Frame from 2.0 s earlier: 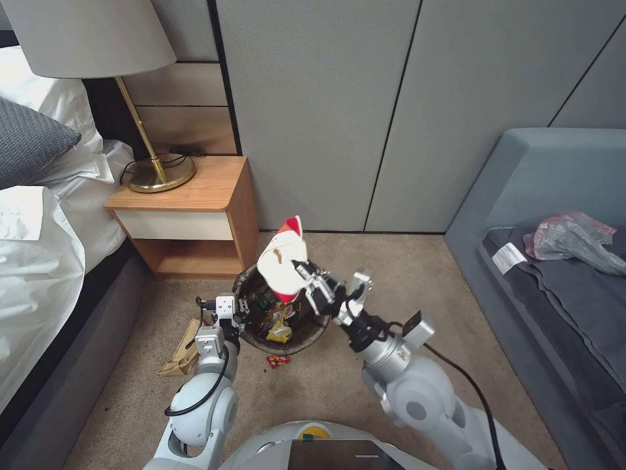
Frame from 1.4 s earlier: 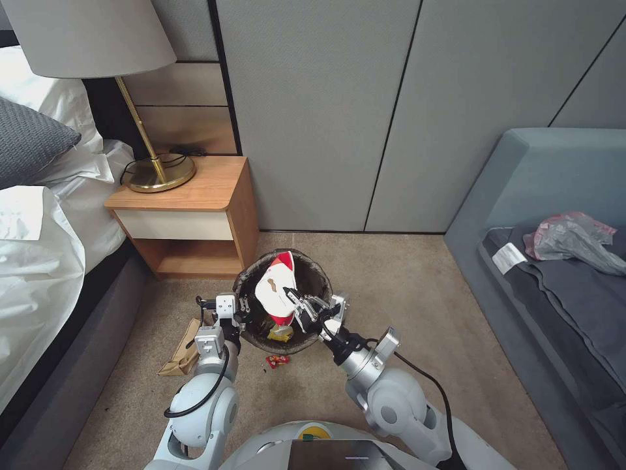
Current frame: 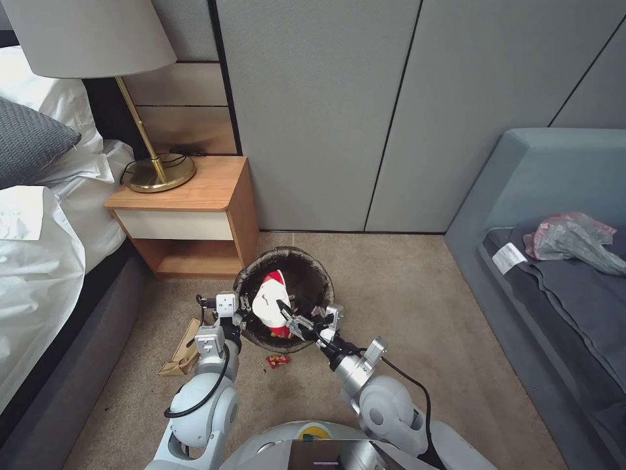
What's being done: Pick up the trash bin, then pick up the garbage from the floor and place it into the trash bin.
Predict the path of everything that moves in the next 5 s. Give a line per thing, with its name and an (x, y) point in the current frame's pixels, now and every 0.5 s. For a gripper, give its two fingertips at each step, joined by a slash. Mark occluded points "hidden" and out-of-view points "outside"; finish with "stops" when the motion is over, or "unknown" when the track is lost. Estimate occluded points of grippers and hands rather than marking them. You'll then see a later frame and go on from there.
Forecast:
crushed red and white paper bowl: (272, 304) (282, 307) (279, 301) (285, 303) (280, 301) (280, 300) (284, 299) (284, 298) (284, 298) (283, 295) (283, 292)
small red snack wrapper: (278, 361) (278, 361) (278, 361) (278, 361) (278, 361) (278, 361) (278, 361) (292, 357) (322, 357) (332, 359) (341, 360)
brown paper bag: (183, 351) (183, 351) (183, 351) (183, 351) (183, 351) (183, 351) (183, 351) (202, 338) hidden hidden hidden
robot's right gripper: (296, 297)/(278, 302) (305, 301)/(279, 306) (323, 286)/(295, 291) (331, 258)/(300, 269) (415, 231)/(370, 237) (438, 263)/(396, 262) (434, 263)/(393, 263) (434, 260)/(392, 261) (431, 260)/(390, 262) (429, 259)/(387, 262) (395, 270)/(363, 286)

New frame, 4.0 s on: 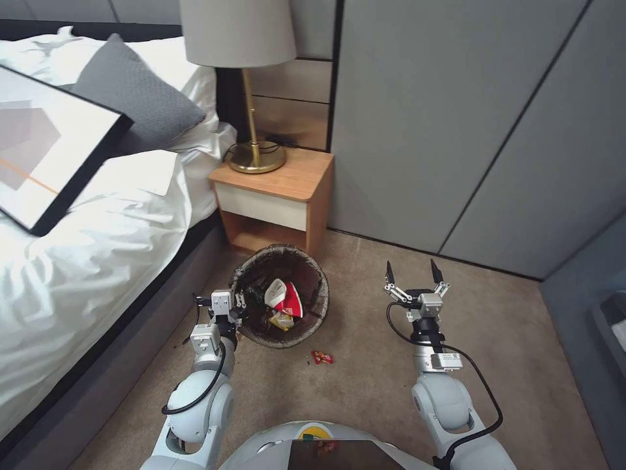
small red snack wrapper: (322, 357) (332, 359) (341, 360) (347, 361) (347, 361) (347, 361) (347, 361) (347, 361) (347, 359) (347, 356) (350, 329)
robot's right gripper: (431, 260)/(390, 262) (429, 259)/(387, 262) (395, 270)/(363, 286) (374, 330)/(354, 354) (361, 359)/(349, 391) (361, 355)/(350, 385) (362, 349)/(350, 378) (357, 347)/(346, 373) (350, 355)/(346, 365) (349, 361)/(349, 361) (350, 338)/(350, 338)

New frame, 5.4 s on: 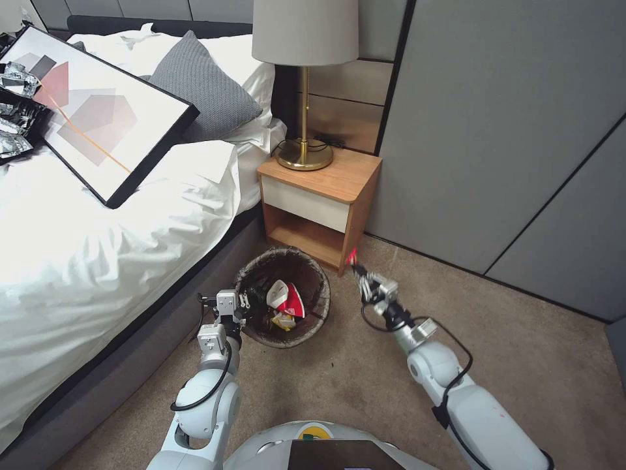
crushed red and white paper bowl: (286, 298) (289, 301) (290, 302) (291, 302) (291, 302) (288, 300) (286, 296) (286, 296) (287, 296) (292, 295) (299, 294)
small red snack wrapper: (352, 259) (293, 259) (288, 277) (282, 303) (278, 328) (274, 328) (270, 324) (271, 324) (270, 323) (275, 323) (280, 324)
brown paper bag: hidden hidden hidden hidden hidden hidden hidden hidden (314, 305) (337, 311) (366, 319)
robot's right gripper: (351, 261)/(351, 261) (293, 271)/(293, 271) (280, 302)/(280, 302) (291, 286)/(279, 303) (305, 272)/(277, 306) (396, 231)/(351, 244) (431, 259)/(385, 260) (429, 252)/(384, 254) (430, 250)/(385, 252) stops

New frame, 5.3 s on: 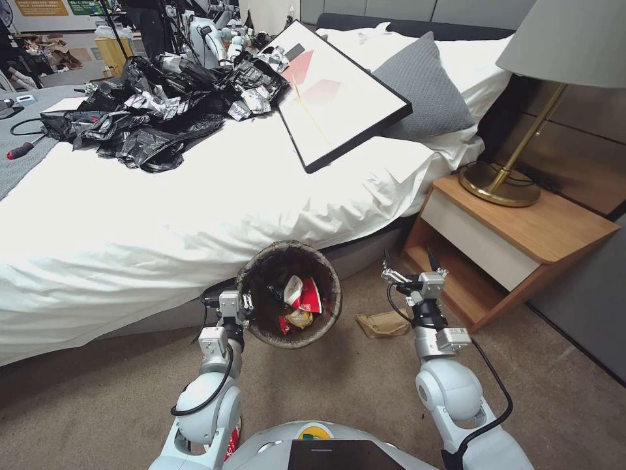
brown paper bag: (383, 323) (383, 323) (383, 323) (383, 323) (383, 323) (384, 322) (385, 320) (388, 317) (388, 256) (346, 211) (295, 254)
robot's right gripper: (429, 249)/(388, 249) (420, 253)/(382, 260) (398, 297)/(384, 326) (393, 303)/(385, 332) (389, 308)/(381, 336) (380, 317)/(376, 334) (379, 327)/(379, 328) (381, 321)/(381, 321) (382, 253)/(382, 253) (339, 217)/(339, 217) (277, 290)/(277, 290)

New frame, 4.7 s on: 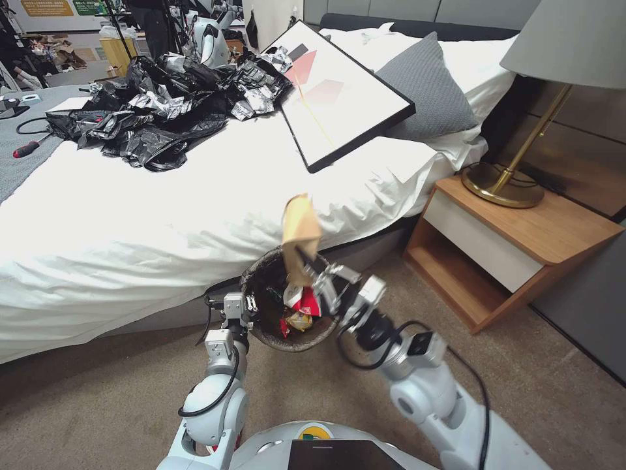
brown paper bag: (300, 240) (292, 264) (289, 280) (293, 287) (286, 297) (280, 303) (280, 304) (280, 305) (280, 307) (274, 305) (273, 306)
red paper bowl with white lettering: (223, 437) (223, 437) (223, 437) (223, 437) (223, 437) (225, 434) (231, 428) (236, 422) (247, 411) (282, 396) (314, 391)
robot's right gripper: (298, 258)/(298, 258) (276, 291)/(276, 292) (282, 285)/(279, 288) (297, 274)/(278, 294) (307, 272)/(276, 305) (346, 233)/(304, 262) (437, 258)/(390, 260) (437, 250)/(392, 251) (436, 250)/(391, 252) (434, 247)/(389, 248) (431, 247)/(387, 250)

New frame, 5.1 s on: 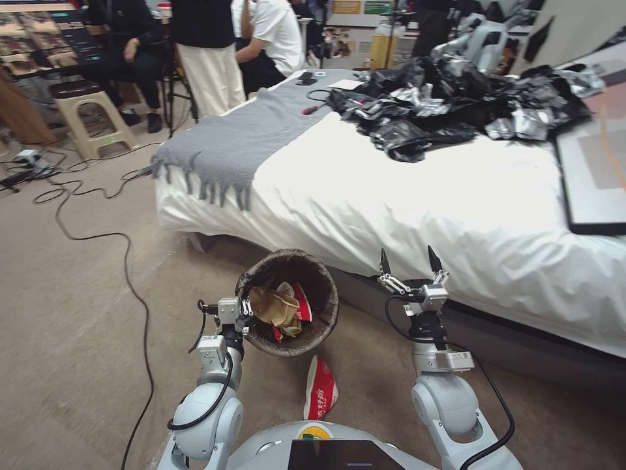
dark lined trash bin: (287, 303) (287, 302) (286, 299) (286, 299) (283, 296) (271, 283) (273, 285) (275, 289) stops
crushed red and white paper bowl: (294, 301) (294, 300) (294, 298) (293, 297) (291, 295) (282, 282) (283, 283) (285, 287) stops
small red snack wrapper: (277, 333) (277, 332) (277, 330) (277, 328) (275, 326) (266, 313) (268, 315) (269, 319) stops
brown paper bag: (273, 306) (273, 305) (273, 303) (272, 303) (269, 300) (258, 289) (260, 291) (262, 295) stops
red paper bowl with white lettering: (320, 391) (348, 396) (351, 396) (349, 373) (349, 366) (349, 366) (347, 366) (345, 364) (348, 365) (351, 365) (353, 363)
robot's left gripper: (247, 285)/(248, 285) (247, 284)/(248, 284) (246, 282)/(247, 282) (246, 282)/(247, 281) (243, 279)/(244, 279) (230, 269)/(231, 269) (231, 270)/(232, 270) (234, 274)/(235, 274) stops
robot's right gripper: (430, 247)/(386, 250) (428, 246)/(384, 249) (428, 246)/(384, 249) (428, 246)/(384, 249) (426, 241)/(381, 246) (387, 270)/(352, 269) (361, 332)/(330, 335) (353, 355)/(323, 359) (356, 356)/(332, 359) (351, 353)/(342, 354) (350, 349)/(349, 349)

